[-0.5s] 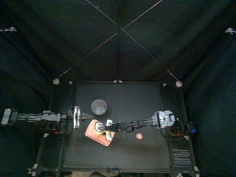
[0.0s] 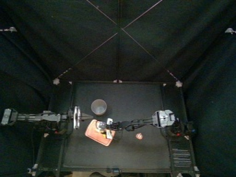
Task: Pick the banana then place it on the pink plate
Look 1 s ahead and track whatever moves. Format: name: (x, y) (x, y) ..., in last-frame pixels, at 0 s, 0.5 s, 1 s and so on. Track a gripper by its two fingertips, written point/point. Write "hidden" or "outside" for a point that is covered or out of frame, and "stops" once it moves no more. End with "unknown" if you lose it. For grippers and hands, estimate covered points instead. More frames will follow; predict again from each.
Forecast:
right gripper: (101, 129)/(100, 135) (112, 122)/(111, 128) (123, 116)/(122, 122)

